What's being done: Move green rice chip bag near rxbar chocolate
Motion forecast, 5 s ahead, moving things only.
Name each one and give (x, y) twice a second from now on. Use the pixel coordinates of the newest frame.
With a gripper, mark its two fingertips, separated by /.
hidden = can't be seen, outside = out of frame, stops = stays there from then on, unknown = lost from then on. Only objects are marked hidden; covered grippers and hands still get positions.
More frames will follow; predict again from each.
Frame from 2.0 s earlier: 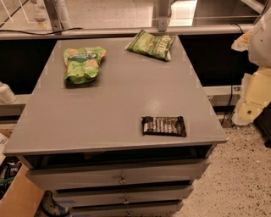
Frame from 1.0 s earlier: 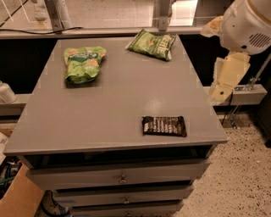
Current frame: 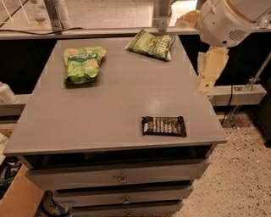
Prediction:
robot gripper with yellow fingers: (175, 24)/(202, 92) (167, 26)/(197, 92) (143, 34)/(184, 91) (123, 47)/(169, 90) (102, 56)/(152, 92) (85, 59)/(134, 94) (80, 60)/(129, 95) (88, 50)/(137, 87) (97, 39)/(145, 80) (94, 25)/(136, 73) (93, 14)/(129, 68)

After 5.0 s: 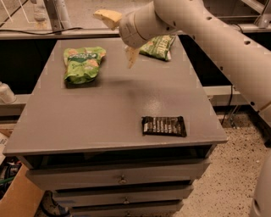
green rice chip bag: (83, 65) (83, 65) (83, 65) (83, 65) (83, 65) (83, 65) (83, 65) (83, 65) (83, 65) (88, 64) (94, 58)
robot gripper with yellow fingers: (93, 14)/(129, 68) (93, 12)/(128, 67) (86, 9)/(123, 62) (72, 11)/(115, 59) (66, 18)/(113, 59) (63, 28)/(112, 63) (59, 36)/(109, 67) (62, 48)/(105, 74) (73, 61)/(100, 75) (85, 61)/(104, 71) (94, 53)/(107, 61)

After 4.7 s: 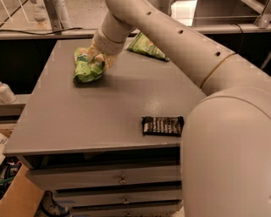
green rice chip bag: (90, 64) (96, 55) (107, 55) (120, 62) (133, 71) (143, 79) (147, 83) (148, 84) stops
robot gripper with yellow fingers: (89, 61)/(105, 70) (96, 48)/(108, 56) (108, 48)/(119, 54) (121, 55)/(135, 60) (136, 65)/(149, 69) (148, 75)/(162, 78) (152, 83)/(164, 84) (153, 88)/(164, 88) (151, 89)/(163, 89) (141, 77)/(173, 94) (136, 65)/(185, 91)

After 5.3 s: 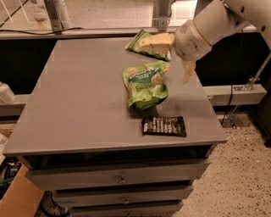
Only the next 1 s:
robot gripper with yellow fingers: (138, 45)/(185, 83) (144, 15)/(183, 65) (166, 0)/(189, 57)

